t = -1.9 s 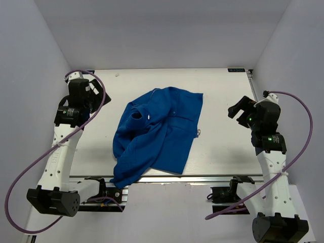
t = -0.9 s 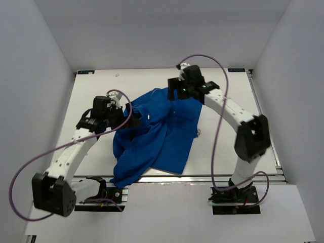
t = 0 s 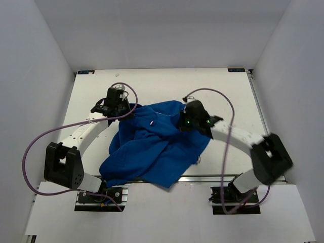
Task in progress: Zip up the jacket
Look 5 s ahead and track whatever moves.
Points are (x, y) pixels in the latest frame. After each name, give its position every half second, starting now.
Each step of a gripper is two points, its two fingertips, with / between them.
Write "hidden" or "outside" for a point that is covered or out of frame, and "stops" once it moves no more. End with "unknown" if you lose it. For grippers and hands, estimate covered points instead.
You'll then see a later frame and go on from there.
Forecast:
blue jacket: (154, 144) (156, 141) (157, 142) (156, 140) (154, 139) (174, 91) (173, 87) (170, 107) (169, 103) stops
robot's left gripper: (132, 115)/(132, 115) (133, 94)/(133, 94) (130, 106)/(130, 106) (129, 104)/(129, 104) (131, 99)/(131, 99) (144, 52)/(144, 52) (121, 69)/(122, 68) (109, 132)/(118, 119) (124, 113)/(138, 107) (146, 110)/(160, 110) (153, 115)/(158, 115)
robot's right gripper: (177, 127)/(177, 127) (174, 128)/(188, 126) (177, 106)/(192, 106) (197, 140)/(212, 145) (200, 147)/(208, 150) (221, 80)/(221, 80) (233, 85)/(233, 85) (220, 131)/(221, 132) (218, 113)/(221, 114) (219, 116)/(222, 117) (219, 119)/(222, 120)

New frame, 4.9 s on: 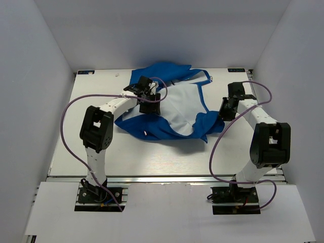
blue jacket: (169, 103) (169, 103) (168, 100) (168, 100) (167, 100) (170, 103) (172, 108) (170, 108) (169, 108) (166, 107) (161, 109)
robot's left gripper: (150, 113)/(160, 114) (151, 114)/(151, 114) (119, 99)/(119, 99) (114, 99)/(128, 93) (136, 117)/(150, 112) (138, 104)/(151, 101) (133, 96)/(147, 93) (140, 104)/(154, 101) (145, 118)/(159, 116) (138, 115)/(151, 112) (134, 109)/(147, 107)
robot's right gripper: (219, 118)/(222, 120) (220, 117)/(222, 118) (221, 108)/(224, 108) (214, 97)/(228, 101) (195, 105)/(208, 106) (181, 139)/(194, 137) (151, 158)/(161, 149) (187, 100)/(200, 96) (216, 89)/(229, 84) (216, 86)/(225, 81) (211, 101)/(211, 101)

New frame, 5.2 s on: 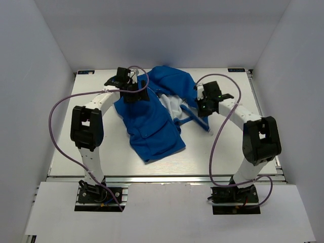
robot's left gripper: (136, 102)/(149, 100) (157, 88)/(170, 88) (156, 93)/(169, 91) (162, 90)/(162, 90) (139, 64)/(139, 64) (119, 71)/(130, 64) (133, 95)/(146, 89) (145, 140)/(157, 135) (138, 133)/(151, 128) (137, 133)/(151, 128) (133, 133)/(147, 128)
robot's right gripper: (200, 115)/(200, 115) (200, 121)/(200, 121) (201, 121)/(201, 121) (202, 121)/(202, 121) (190, 120)/(190, 120) (166, 139)/(177, 133) (174, 136)/(187, 133) (174, 138)/(185, 137) (170, 137)/(180, 137) (167, 135)/(173, 135) (175, 133)/(175, 133)

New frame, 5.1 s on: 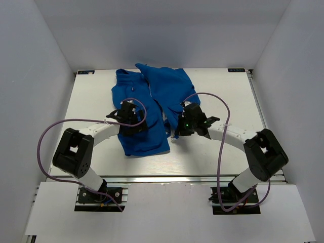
robot's left gripper: (133, 133)/(147, 128) (131, 130)/(145, 126) (132, 130)/(146, 127) (132, 130)/(147, 126) (158, 131)/(175, 132) (159, 145)/(172, 144) (160, 149)/(168, 149) (162, 147)/(162, 147) (141, 158)/(145, 158) (142, 159)/(144, 159) (149, 151)/(150, 151)
robot's right gripper: (176, 133)/(176, 133) (179, 143)/(184, 141) (178, 143)/(185, 141) (180, 141)/(180, 141) (183, 139)/(183, 139) (185, 143)/(185, 143) (186, 145)/(186, 145) (186, 146)/(186, 146) (188, 147)/(188, 147) (188, 147)/(188, 147) (180, 144)/(180, 144)

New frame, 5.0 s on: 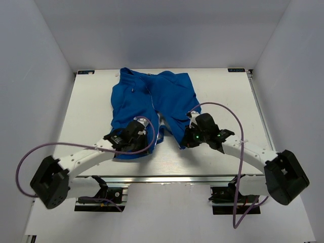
robot's left gripper: (149, 151)/(150, 151) (159, 128)/(160, 128) (158, 122)/(158, 122) (158, 121)/(158, 121) (158, 121)/(158, 121) (159, 121)/(159, 121) (160, 122)/(161, 122) (163, 127)/(164, 127) (164, 141)/(164, 141) (167, 149)/(167, 149) (167, 151)/(167, 151)
robot's right gripper: (180, 144)/(180, 144) (168, 132)/(168, 132) (166, 123)/(166, 123) (166, 119)/(166, 119) (166, 119)/(166, 119) (166, 118)/(166, 118) (166, 116)/(166, 116) (166, 117)/(166, 117) (169, 134)/(169, 133) (172, 150)/(180, 147) (171, 158)/(182, 148)

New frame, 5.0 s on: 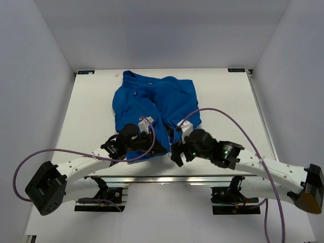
robot's right gripper: (171, 158)/(182, 148) (168, 161)/(180, 153) (168, 156)/(176, 153) (172, 155)/(173, 154) (171, 156)/(171, 156) (167, 156)/(168, 155) (161, 158)/(167, 155) (162, 158)/(170, 154) (167, 157)/(174, 154) (167, 158)/(175, 154) (167, 157)/(168, 156)

